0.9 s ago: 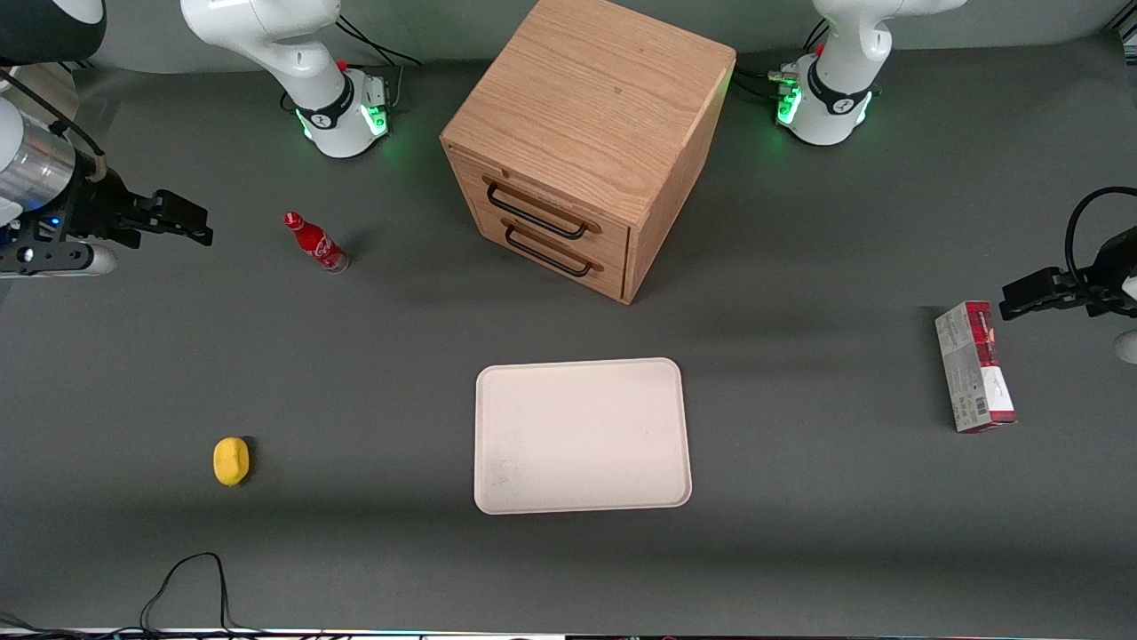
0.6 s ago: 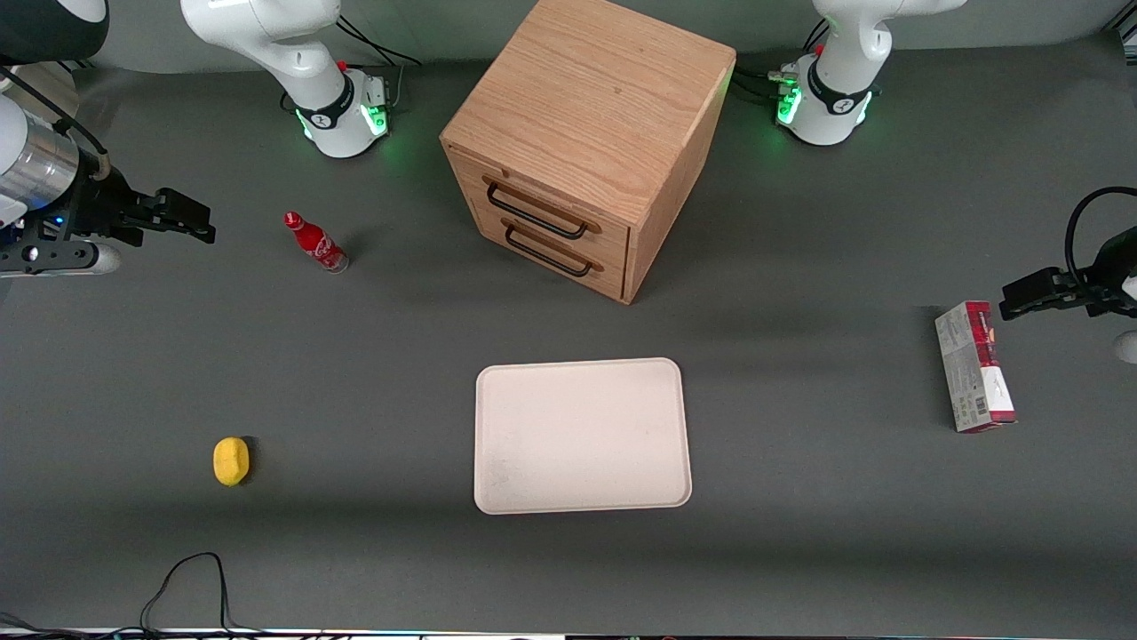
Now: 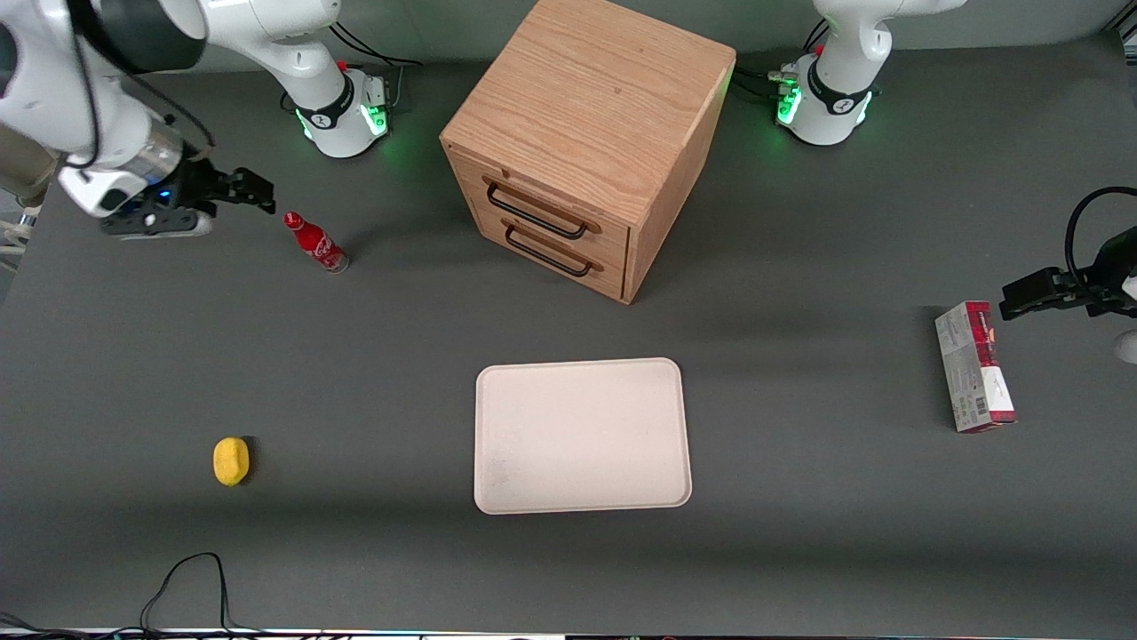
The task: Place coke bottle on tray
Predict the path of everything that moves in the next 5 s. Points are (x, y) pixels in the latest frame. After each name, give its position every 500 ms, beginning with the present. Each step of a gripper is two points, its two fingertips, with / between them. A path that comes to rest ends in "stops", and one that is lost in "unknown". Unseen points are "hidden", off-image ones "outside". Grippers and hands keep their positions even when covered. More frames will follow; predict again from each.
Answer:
red coke bottle: (316, 242) (316, 242) (316, 242) (316, 242) (311, 246) (284, 266) (295, 305) (411, 388) (481, 451) (494, 474) (496, 478)
gripper: (220, 212)/(274, 209) (277, 212)/(322, 209) (281, 226)/(325, 222) (298, 230)/(320, 228) (297, 231)/(313, 230) (251, 248)/(270, 247) (243, 282)/(267, 277) (387, 371)/(410, 363) (462, 444)/(482, 437) (471, 458)/(490, 451) (435, 469)/(483, 454)

